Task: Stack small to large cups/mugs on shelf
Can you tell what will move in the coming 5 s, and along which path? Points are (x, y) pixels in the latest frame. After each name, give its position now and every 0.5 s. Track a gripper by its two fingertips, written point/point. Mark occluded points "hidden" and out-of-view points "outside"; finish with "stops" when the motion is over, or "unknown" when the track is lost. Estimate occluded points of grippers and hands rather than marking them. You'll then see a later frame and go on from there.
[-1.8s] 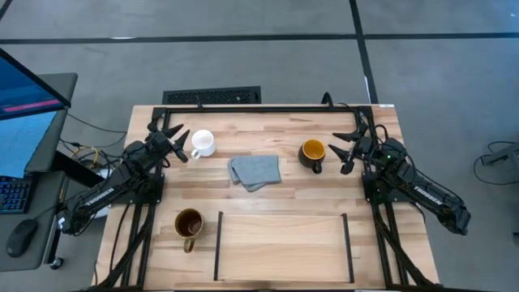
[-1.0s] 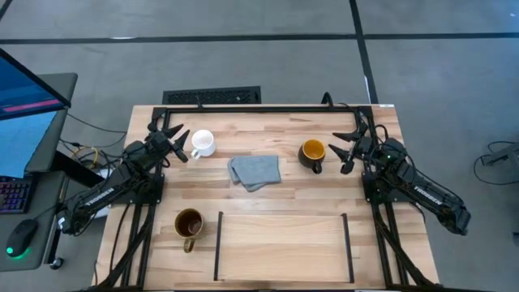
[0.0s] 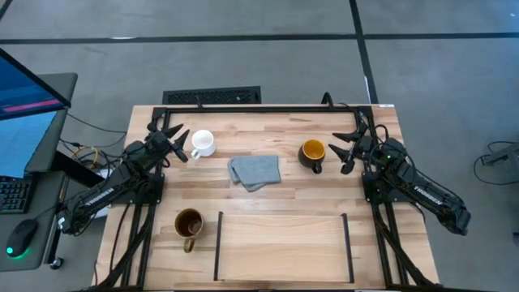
robot's left gripper: (184, 125)/(189, 130) (184, 125)/(189, 130) (188, 129)/(193, 135) (192, 130)/(196, 136) (197, 127)/(201, 133) (199, 128)/(203, 133) (196, 127)/(201, 132) (197, 131)/(202, 136) (194, 129)/(199, 134) (194, 133)/(199, 137) (192, 134)/(197, 138)
robot's right gripper: (329, 145)/(333, 134) (329, 142)/(334, 132) (331, 140)/(335, 130) stops

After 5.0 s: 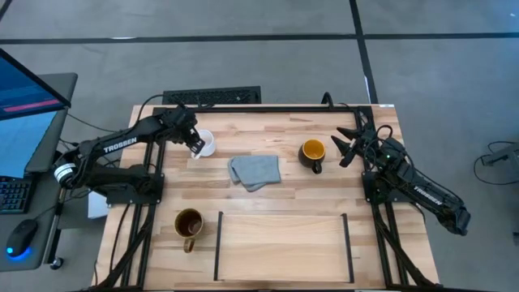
robot's left gripper: (192, 134)/(197, 138) (192, 134)/(197, 138) (195, 134)/(201, 138) (196, 133)/(201, 138) (196, 134)/(200, 138) (198, 136)/(198, 136) (199, 136)/(199, 136) (199, 139)/(199, 139) stops

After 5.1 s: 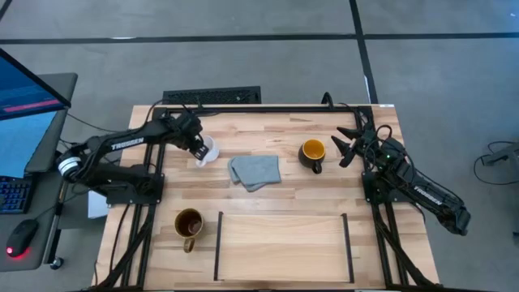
white mug: (207, 150) (207, 150) (208, 150) (208, 150) (209, 147) (214, 143) (227, 158) (246, 186) (252, 203) (254, 226) (249, 243)
robot's left gripper: (199, 144)/(201, 146) (202, 142)/(205, 144) (203, 141)/(206, 143) (204, 141)/(204, 141) (204, 139)/(204, 139) (207, 129)/(207, 129) (217, 143)/(217, 143) (237, 171)/(237, 171) (247, 191)/(247, 191) (245, 216)/(245, 216) (236, 236)/(236, 236)

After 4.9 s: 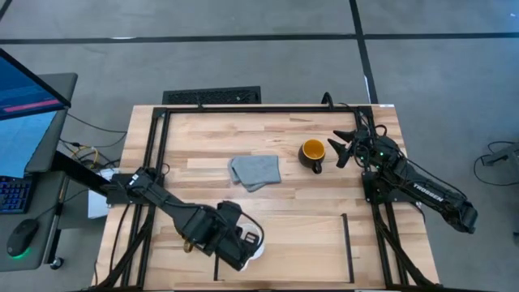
robot's left gripper: (237, 234)/(237, 234) (235, 234)/(235, 234) (236, 234)/(237, 235) (239, 236)/(241, 237) (237, 236)/(245, 239) (233, 242)/(242, 244) (231, 254)/(240, 255) (233, 249)/(242, 251) (233, 248)/(241, 250) (233, 246)/(242, 247) (229, 225)/(237, 227)

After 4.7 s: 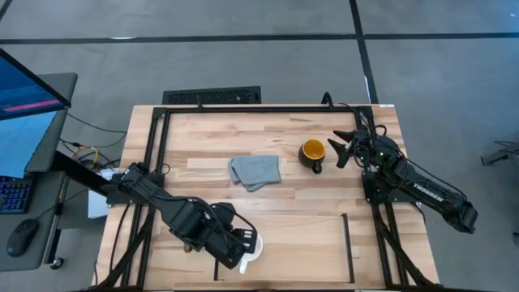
robot's left gripper: (233, 242)/(241, 243) (233, 200)/(240, 204) (235, 160)/(243, 168) (237, 155)/(243, 163) (209, 143)/(218, 149) (220, 143)/(225, 150) (219, 138)/(223, 146) (204, 138)/(208, 146) (190, 133)/(195, 141) (190, 135)/(195, 142) (192, 138)/(197, 145)
robot's right gripper: (327, 139)/(333, 131) (327, 139)/(333, 131) (327, 139)/(333, 131) (327, 139)/(333, 131) (327, 139)/(333, 131) (327, 139)/(333, 131) (328, 137)/(334, 130) (328, 137)/(334, 130) (330, 135)/(336, 128) (333, 132)/(339, 124) (325, 129)/(331, 119)

